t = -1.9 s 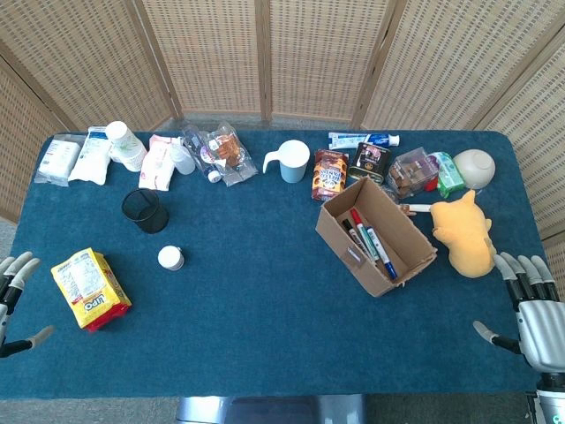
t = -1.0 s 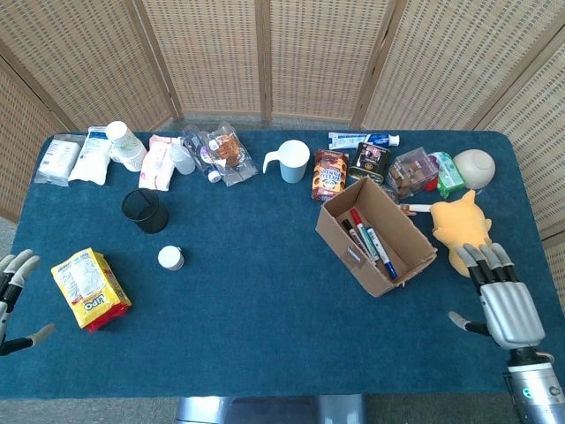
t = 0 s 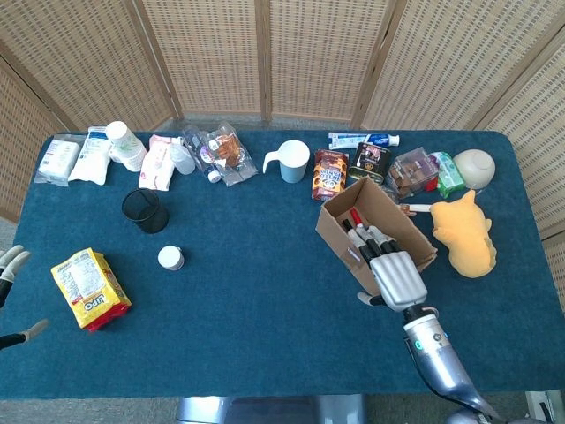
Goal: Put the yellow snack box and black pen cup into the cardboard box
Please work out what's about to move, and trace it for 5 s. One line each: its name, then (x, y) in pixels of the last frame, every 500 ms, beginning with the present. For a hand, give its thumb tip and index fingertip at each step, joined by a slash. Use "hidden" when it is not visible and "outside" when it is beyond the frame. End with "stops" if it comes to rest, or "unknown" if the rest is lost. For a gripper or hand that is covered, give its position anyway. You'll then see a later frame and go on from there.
cardboard box: (376, 237) (375, 238) (351, 236) (312, 237) (276, 240) (245, 245) (233, 251) stops
blue-capped marker: hidden (381, 253) (360, 245) (321, 238) (288, 236) (262, 237) (252, 241) (253, 249) hidden (254, 265) (254, 265)
red-capped marker: (365, 234) (365, 234) (337, 237) (296, 240) (263, 241) (237, 245) (226, 257) (226, 266) (226, 269) stops
black-capped marker: (359, 242) (359, 242) (334, 245) (296, 247) (264, 248) (237, 253) (227, 265) (227, 275) stops
left robot hand: (47, 322)/(29, 254) (47, 321)/(29, 252) (47, 321)/(29, 252) (46, 320)/(28, 251) (45, 320)/(28, 251) (42, 319)/(23, 250) (37, 317)/(15, 248) (35, 316)/(11, 247) (38, 317)/(15, 248) (44, 317)/(27, 249) (61, 316)/(64, 251)
right robot hand: (358, 295)/(350, 232) (351, 281)/(349, 238) (336, 264)/(333, 247) (303, 269)/(297, 251) (271, 273)/(263, 255) (240, 276)/(232, 261) (236, 291)/(213, 261) (240, 301)/(206, 256) (255, 289)/(221, 238) (315, 256)/(300, 197) (404, 256)/(413, 195)

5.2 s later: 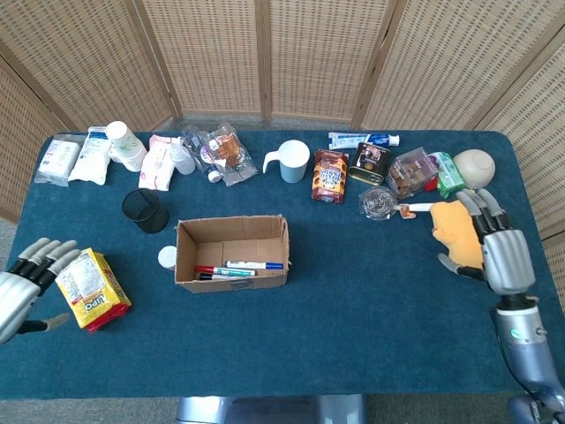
yellow snack pack: (91, 290) (91, 290) (91, 290) (91, 290) (91, 290) (89, 291) (92, 267) (127, 228) (186, 234) (215, 248) (226, 251)
left robot hand: (68, 316)/(79, 252) (72, 325)/(102, 269) (53, 329)/(94, 276) (61, 323)/(105, 274) (70, 320)/(118, 275) (78, 316)/(113, 288) (81, 295)/(109, 256) (112, 263)/(139, 204) (174, 262)/(195, 204) (206, 273)/(222, 218) (216, 276)/(229, 219)
right robot hand: (440, 256)/(458, 194) (479, 276)/(506, 214) (486, 283)/(513, 222) (484, 287)/(508, 226) (486, 287)/(513, 225) (490, 285)/(520, 223) (488, 286)/(518, 223) (486, 287)/(516, 224) (484, 288)/(513, 225) stops

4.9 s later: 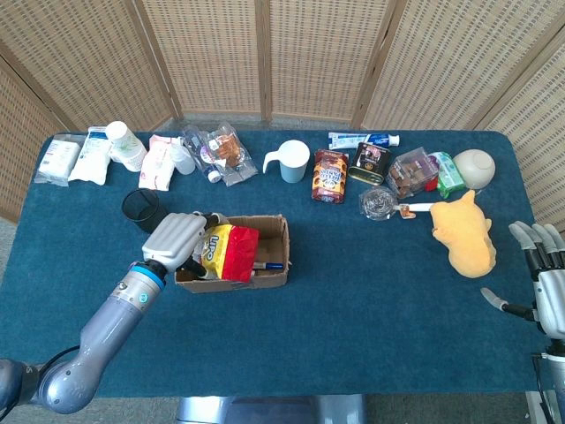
yellow snack pack: (222, 252) (241, 248) (245, 254) stops
black mesh pen cup: (145, 211) (145, 211) (145, 211) (145, 211) (145, 211) (145, 211) (145, 211) (145, 209) (146, 193) (162, 196) (203, 226)
left robot hand: (215, 276)/(227, 223) (220, 276)/(237, 205) (166, 252)/(177, 183) (137, 248)/(145, 184) (136, 236)/(139, 175) (141, 232)/(146, 177) (142, 232)/(146, 178) (143, 227)/(146, 182) (141, 213)/(143, 166) (153, 220)/(161, 166) (192, 248)/(208, 194)
right robot hand: (482, 289)/(510, 226) (481, 290)/(508, 227) (478, 292)/(502, 229) (476, 294)/(500, 230) (473, 295)/(496, 231) (478, 291)/(505, 228) (479, 290)/(506, 227) (478, 290)/(505, 228) (475, 292)/(501, 228) stops

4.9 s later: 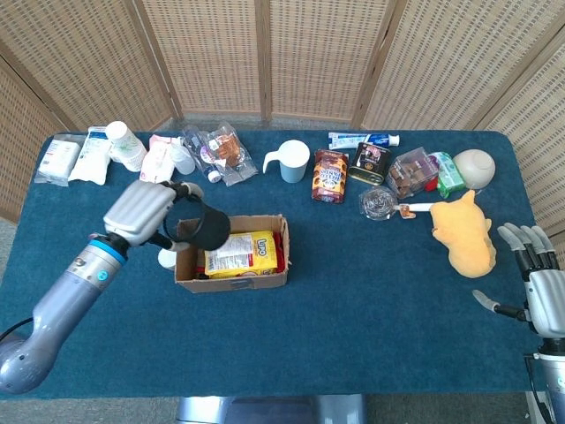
black mesh pen cup: (199, 223) (223, 238) (240, 243) (245, 238) stops
small white bottle: (171, 258) hidden hidden (171, 258) (171, 258) (171, 258) (171, 258) (171, 256) (140, 229) (167, 228) (199, 251)
left robot hand: (187, 246)/(202, 193) (210, 258)/(233, 201) (210, 259)/(233, 196) (172, 253)/(186, 187) (144, 267)/(152, 209) (161, 283)/(172, 229) (167, 277)/(178, 232) (169, 270)/(178, 239) (144, 246)/(147, 210) (169, 246)/(174, 208) (185, 264)/(202, 201)

